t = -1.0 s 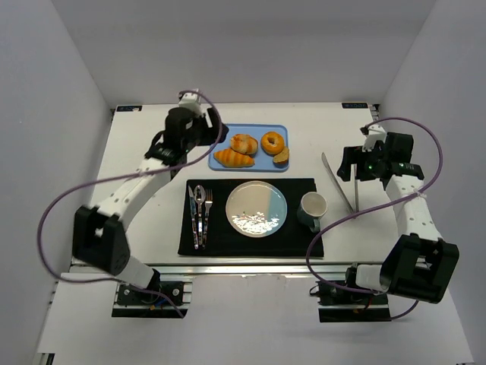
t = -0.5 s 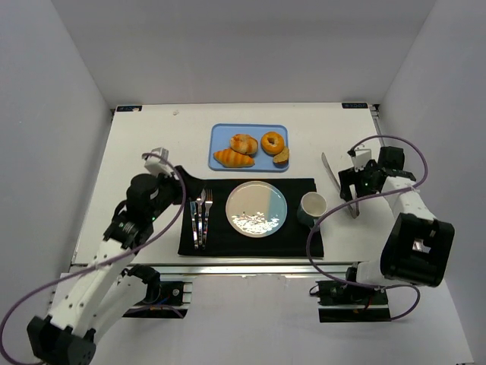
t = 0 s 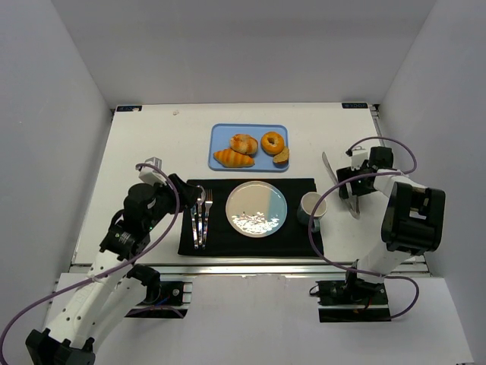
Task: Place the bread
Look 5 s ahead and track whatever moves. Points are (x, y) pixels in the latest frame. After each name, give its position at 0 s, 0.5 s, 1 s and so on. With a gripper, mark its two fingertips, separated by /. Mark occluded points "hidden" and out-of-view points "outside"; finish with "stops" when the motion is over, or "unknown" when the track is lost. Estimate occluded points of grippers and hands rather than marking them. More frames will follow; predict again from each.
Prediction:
metal tongs: (344, 183) (345, 180) (318, 149) (297, 146) (289, 149) (290, 151) (291, 151) (292, 152) (285, 198) (284, 201) (300, 173)
bagel: (273, 143) (273, 143) (273, 143) (273, 143) (273, 142) (276, 141) (275, 141) (270, 140) (251, 195) (244, 211) (243, 212)
robot's right gripper: (340, 194)/(361, 189) (346, 187)/(348, 186) (325, 145)/(331, 142) (295, 152)/(301, 146) (291, 160)/(298, 152) (294, 158)/(301, 149) (296, 157)/(300, 151) (301, 158)/(304, 153) (294, 204)/(295, 198) (291, 210)/(292, 198) (301, 176)/(305, 167)

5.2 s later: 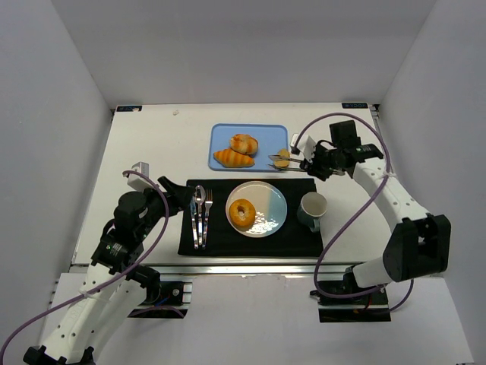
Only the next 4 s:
metal tongs: (305, 165) (306, 164) (306, 164) (301, 173) (293, 189) (290, 200) (307, 172) (334, 167) (345, 186)
bread slice: (282, 158) (282, 159) (280, 158) (270, 167) (260, 186) (258, 202) stops
robot's right gripper: (308, 173)/(311, 163) (313, 172)/(315, 160) (315, 167)/(316, 163) (313, 167)/(314, 162) (303, 198)/(303, 193) (303, 204)/(302, 193) (301, 191)/(302, 182) (352, 170)/(357, 169) (339, 196)/(362, 195)

